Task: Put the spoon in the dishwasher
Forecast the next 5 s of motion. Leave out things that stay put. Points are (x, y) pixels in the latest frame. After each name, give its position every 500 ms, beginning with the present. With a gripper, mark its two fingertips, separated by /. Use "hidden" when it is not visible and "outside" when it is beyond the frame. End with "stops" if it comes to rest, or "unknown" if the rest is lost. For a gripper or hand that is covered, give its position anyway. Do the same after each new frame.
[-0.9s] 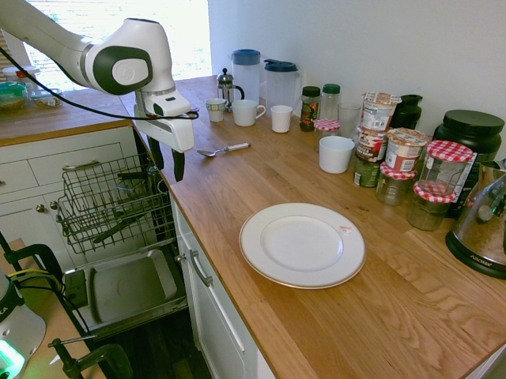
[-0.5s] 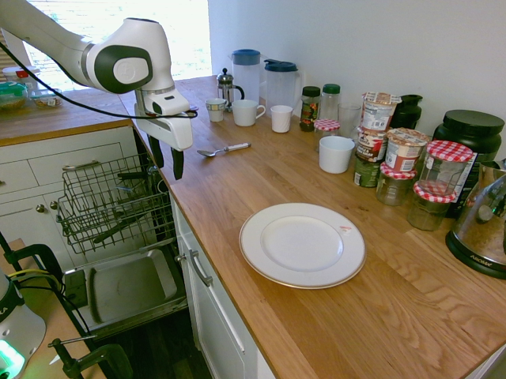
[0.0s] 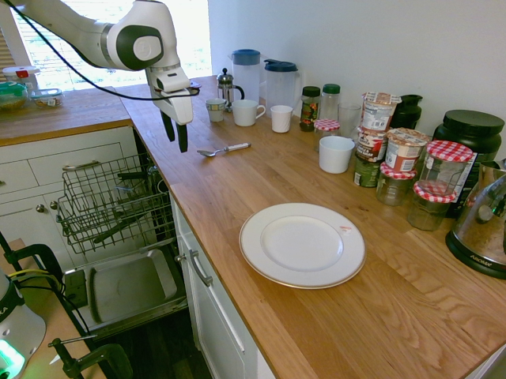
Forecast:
metal spoon with white handle: (224, 149) (224, 149) (224, 149) (224, 149) (224, 149) (224, 149) (224, 150) (224, 150) (199, 129) (128, 136) (77, 158)
gripper: (185, 150)/(174, 140) (210, 146)/(202, 137) (226, 151)/(218, 142) (227, 157)/(220, 147) (226, 157)/(218, 148) (225, 157)/(219, 148) (222, 154)/(218, 150) (219, 152)/(219, 151) (202, 131)/(202, 130) (126, 134)/(126, 134) (70, 158)/(70, 158)

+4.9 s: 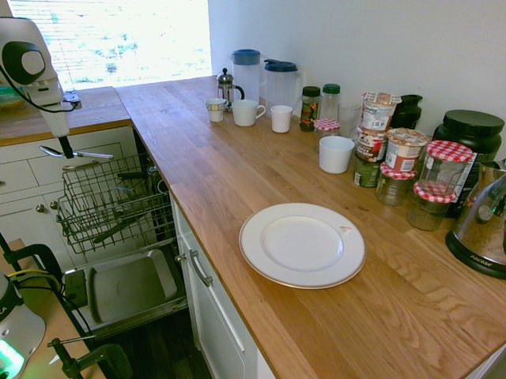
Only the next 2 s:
metal spoon with white handle: (75, 154) (88, 184) (96, 190) (107, 201) (117, 211)
gripper: (70, 155)/(70, 155) (81, 182)/(81, 182) (90, 184)/(90, 184) (104, 203)/(104, 203) (114, 212)/(114, 212)

